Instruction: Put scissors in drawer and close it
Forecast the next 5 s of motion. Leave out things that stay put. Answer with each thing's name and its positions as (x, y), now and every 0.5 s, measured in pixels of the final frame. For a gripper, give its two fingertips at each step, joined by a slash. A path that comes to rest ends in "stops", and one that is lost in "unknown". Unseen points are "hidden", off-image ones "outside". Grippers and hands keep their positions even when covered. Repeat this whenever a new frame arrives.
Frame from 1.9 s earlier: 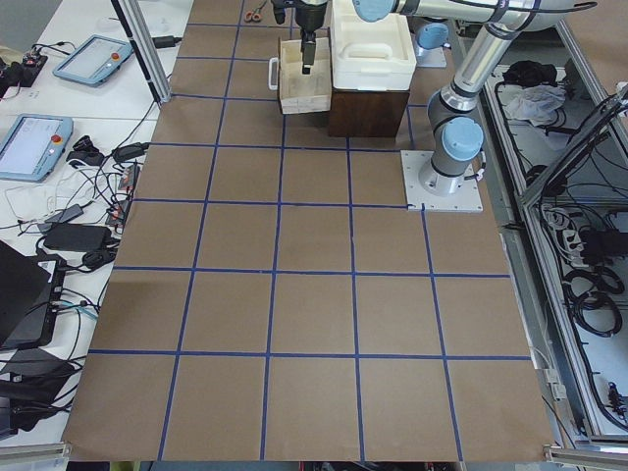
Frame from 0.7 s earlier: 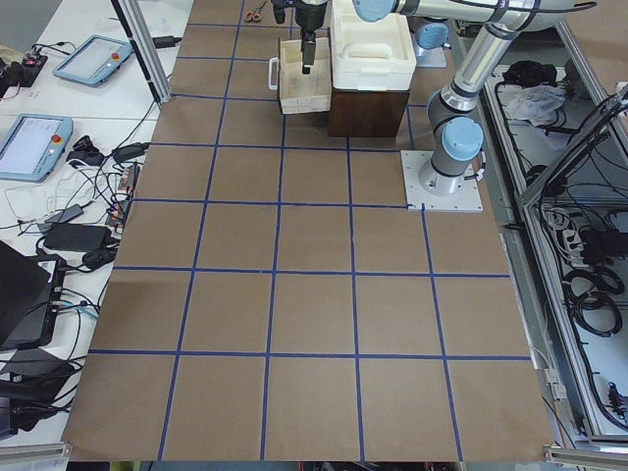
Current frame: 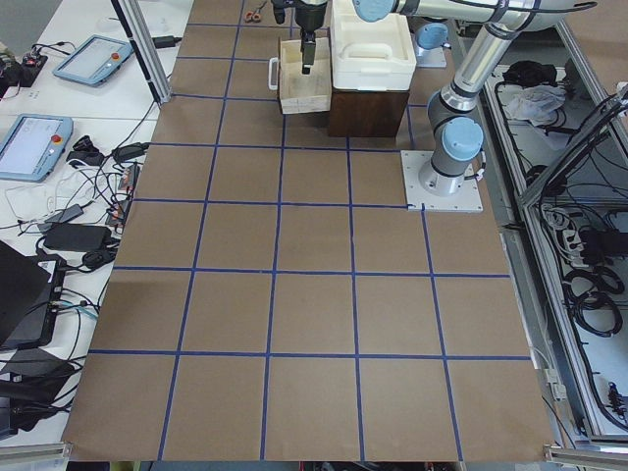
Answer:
robot's right gripper: outside outside outside outside outside outside outside outside (267, 7)/(251, 1) (267, 12)/(251, 7) (266, 14)/(251, 9)

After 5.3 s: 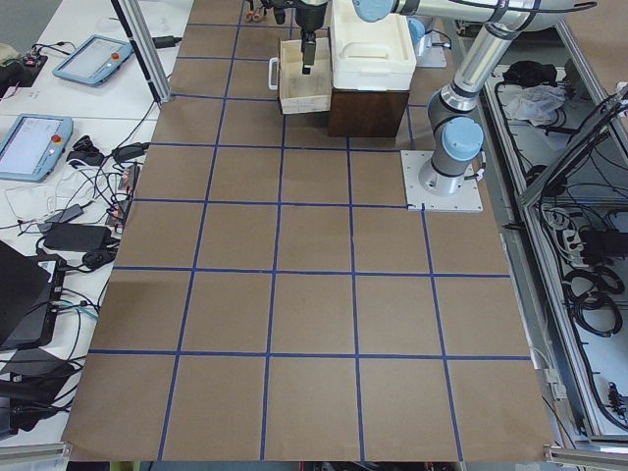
orange-handled scissors: (256, 13) (256, 9) (255, 4) (255, 0) (261, 1) (271, 13) (280, 31) (289, 48) (296, 62) (297, 70) (298, 76)
robot's right gripper: (264, 15)/(252, 10) (261, 14)/(255, 12) (260, 6)/(254, 4) outside outside (276, 13)/(268, 12) (289, 35)/(280, 34) (298, 51)/(289, 51) (301, 60)/(293, 61) (303, 67)/(295, 68) (302, 71)/(294, 72)

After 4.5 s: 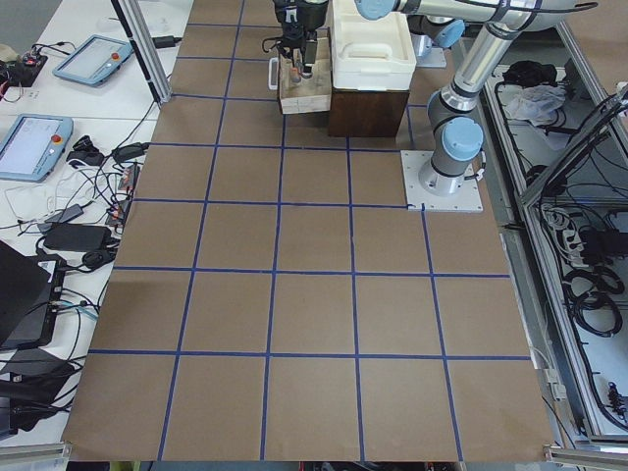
robot's left gripper: (307, 74)/(305, 54) (318, 74)/(315, 54) (316, 73)/(313, 53) (317, 80)/(315, 60) (303, 79)/(301, 60) (284, 66)/(282, 47) (272, 63)/(270, 45) (262, 71)/(262, 54) (259, 78)/(260, 63) (260, 86)/(261, 71) (261, 91)/(263, 76)
robot's right gripper: (303, 67)/(295, 68) (302, 71)/(294, 72) (305, 68)/(290, 70) (304, 52)/(281, 47) (291, 31)/(278, 18) (286, 15)/(283, 2) (287, 1)/outside outside outside stops

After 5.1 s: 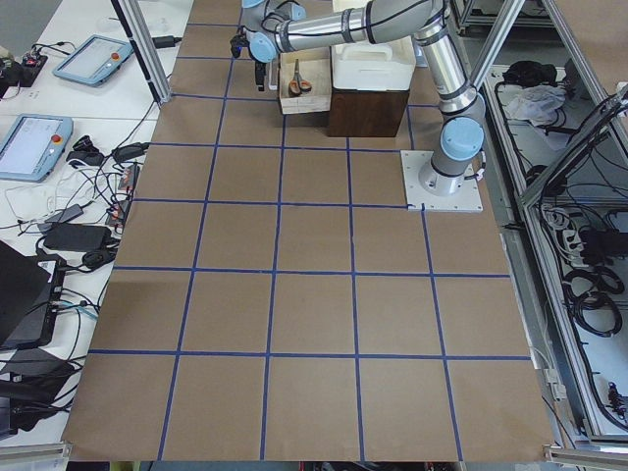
orange-handled scissors: (298, 80) (301, 79) (304, 79) (308, 78) (313, 78) (319, 79) hidden hidden hidden hidden hidden
wooden drawer with white handle: (304, 76) (307, 75) (310, 75) (314, 75) (321, 75) (327, 75) (334, 75) (340, 75) (344, 75) (347, 75) (350, 75)
robot's left gripper: (262, 91)/(263, 77) (267, 92)/(268, 77) (272, 88)/(273, 73) (276, 86)/(277, 72) (283, 85)/(283, 71) (290, 87)/(291, 74) (298, 88)/(298, 75) (303, 87)/(304, 74) (308, 88)/(308, 75) (312, 87)/(312, 74) (314, 87)/(315, 74)

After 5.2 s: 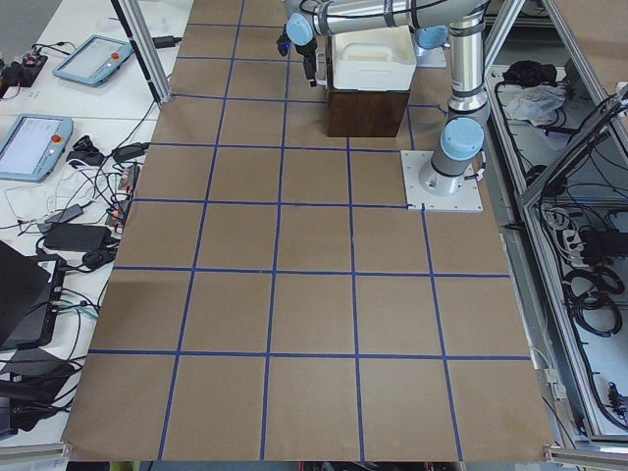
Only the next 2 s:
robot's left gripper: (314, 87)/(315, 74) (305, 80)/(305, 66) (297, 68)/(298, 53) (302, 52)/(306, 35) (300, 54)/(302, 36)

